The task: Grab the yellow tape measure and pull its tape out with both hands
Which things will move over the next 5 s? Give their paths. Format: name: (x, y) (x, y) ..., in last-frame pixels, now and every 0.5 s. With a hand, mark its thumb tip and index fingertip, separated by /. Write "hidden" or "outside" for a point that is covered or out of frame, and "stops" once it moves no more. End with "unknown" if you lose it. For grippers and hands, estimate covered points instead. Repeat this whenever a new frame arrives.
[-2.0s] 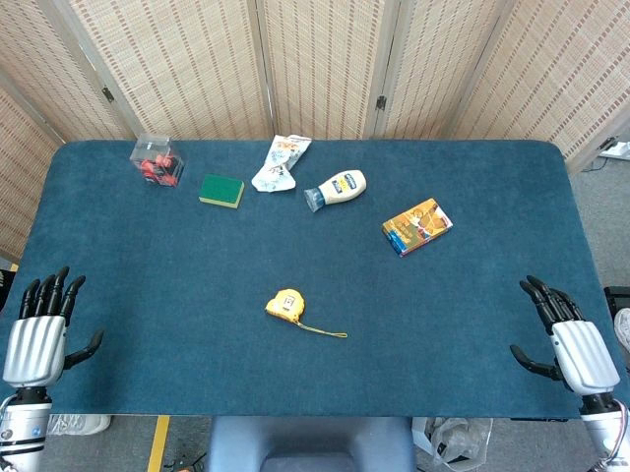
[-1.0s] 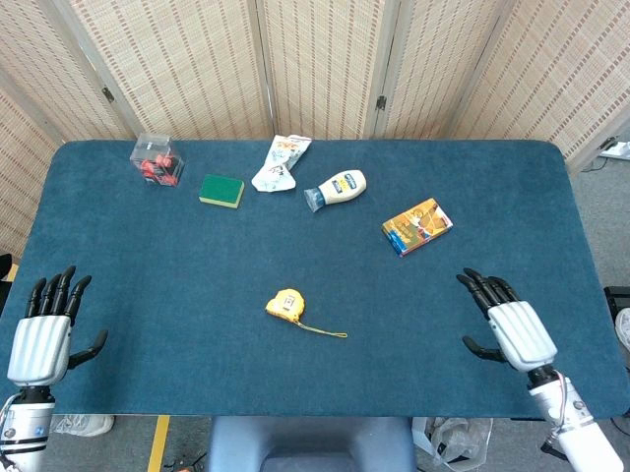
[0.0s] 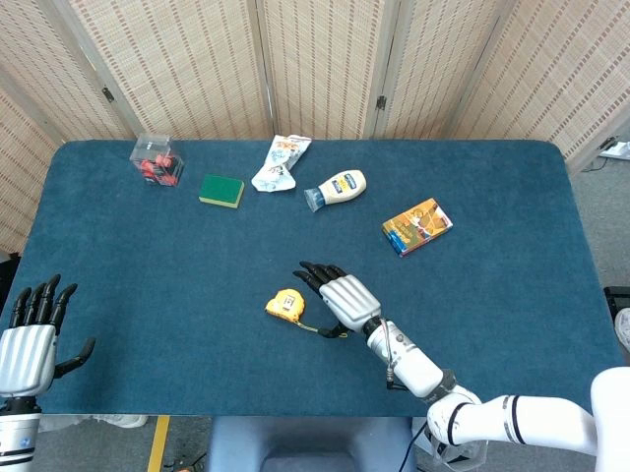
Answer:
yellow tape measure: (286, 305) (286, 305) (286, 302) (290, 299) (290, 300) (289, 300) (288, 299) (302, 285) (312, 266) (298, 263) (290, 263)
left robot hand: (93, 338)/(76, 285) (93, 338)/(74, 285) (87, 341)/(69, 287) (88, 341)/(71, 287) (89, 340)/(70, 287) (88, 340)/(69, 288) (86, 341)/(67, 288) (105, 324)/(93, 269) (179, 302)/(173, 245) (234, 292)/(227, 237) (257, 287)/(249, 235)
right robot hand: (319, 330)/(293, 272) (290, 327)/(265, 273) (289, 319)/(268, 265) (299, 315)/(278, 265) (298, 315)/(280, 277) (296, 316)/(280, 281) (293, 314)/(279, 279) (307, 302)/(294, 265) (315, 285)/(306, 246) (299, 281)/(293, 243) (291, 281)/(286, 243)

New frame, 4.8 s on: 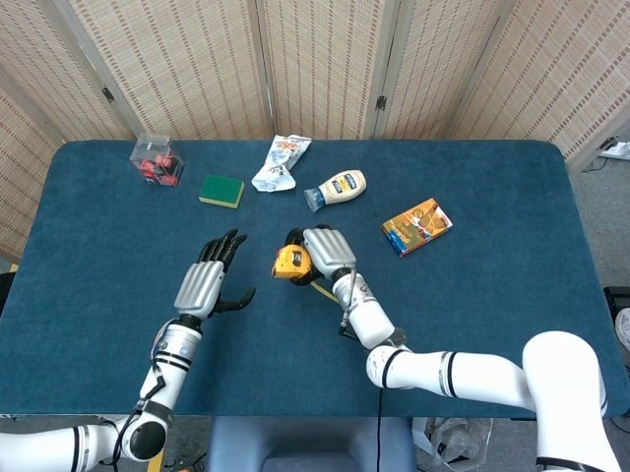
yellow tape measure: (291, 263) (288, 263) (285, 264) (285, 265) (286, 265) (286, 265) (288, 264) (291, 261) (293, 260) (300, 258) (316, 254)
left robot hand: (254, 289)/(246, 236) (262, 284)/(253, 233) (270, 280)/(260, 231) (272, 281)/(263, 231) (271, 278)/(261, 229) (267, 274)/(256, 228) (260, 269)/(252, 230) (251, 265)/(253, 242) (251, 264)/(254, 259) (246, 259)/(244, 254) (225, 252)/(223, 246)
right robot hand: (292, 281)/(287, 243) (289, 282)/(284, 243) (286, 282)/(281, 244) (285, 283)/(281, 246) (286, 284)/(282, 246) (287, 284)/(282, 246) (289, 283)/(284, 245) (292, 280)/(287, 242) (294, 278)/(288, 241) (301, 276)/(295, 239) (317, 272)/(311, 234)

